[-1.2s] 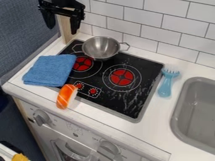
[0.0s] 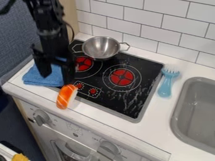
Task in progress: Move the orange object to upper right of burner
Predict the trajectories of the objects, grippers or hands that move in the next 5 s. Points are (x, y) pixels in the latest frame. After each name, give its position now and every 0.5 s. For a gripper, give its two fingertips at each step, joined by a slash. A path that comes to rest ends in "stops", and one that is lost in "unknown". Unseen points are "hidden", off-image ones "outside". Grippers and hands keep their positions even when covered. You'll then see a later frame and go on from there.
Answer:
orange salmon sushi toy: (67, 96) (67, 96) (67, 96) (65, 96) (66, 90) (89, 80) (113, 72) (134, 68) (141, 63) (141, 61) (140, 61)
black robot gripper: (45, 77)/(69, 84) (53, 89)/(75, 98) (57, 96)/(78, 105) (57, 99)/(73, 106) (56, 94)/(75, 99) (81, 88)/(97, 82) (106, 83)/(120, 71) (128, 78)/(140, 67) (136, 73)/(148, 63) (134, 69)/(149, 61) (134, 62)/(152, 56)

